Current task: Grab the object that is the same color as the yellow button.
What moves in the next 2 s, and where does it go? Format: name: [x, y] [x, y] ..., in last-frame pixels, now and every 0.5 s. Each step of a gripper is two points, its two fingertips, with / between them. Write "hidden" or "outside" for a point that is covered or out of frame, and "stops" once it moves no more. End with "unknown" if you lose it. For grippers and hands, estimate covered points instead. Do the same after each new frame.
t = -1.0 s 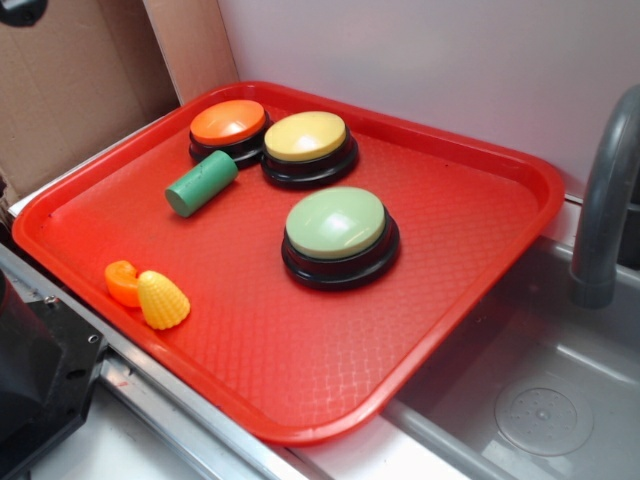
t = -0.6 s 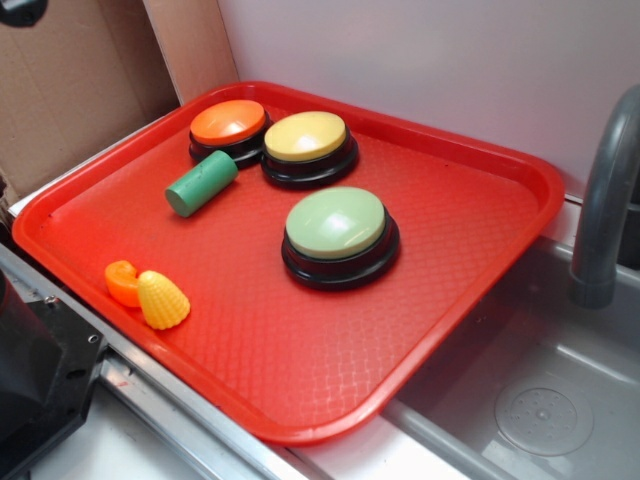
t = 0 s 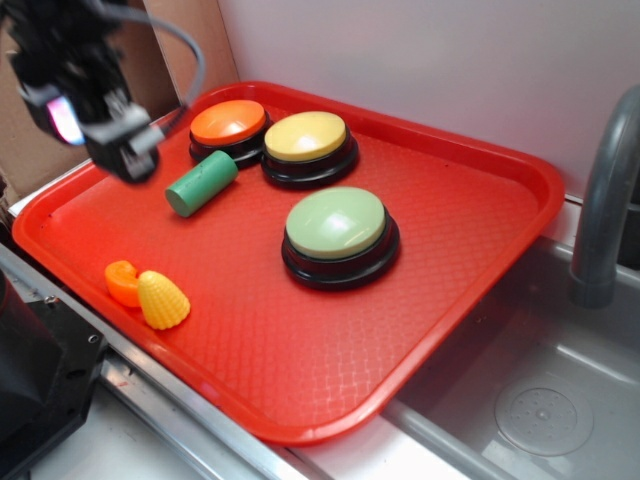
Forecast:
yellow toy corn: [163, 300] [163, 300] hidden hidden [141, 274]
robot's right gripper: [89, 150]/[142, 178] [124, 237]/[172, 278] [133, 276]/[177, 321] [154, 297]/[188, 331] [139, 266]/[171, 291]

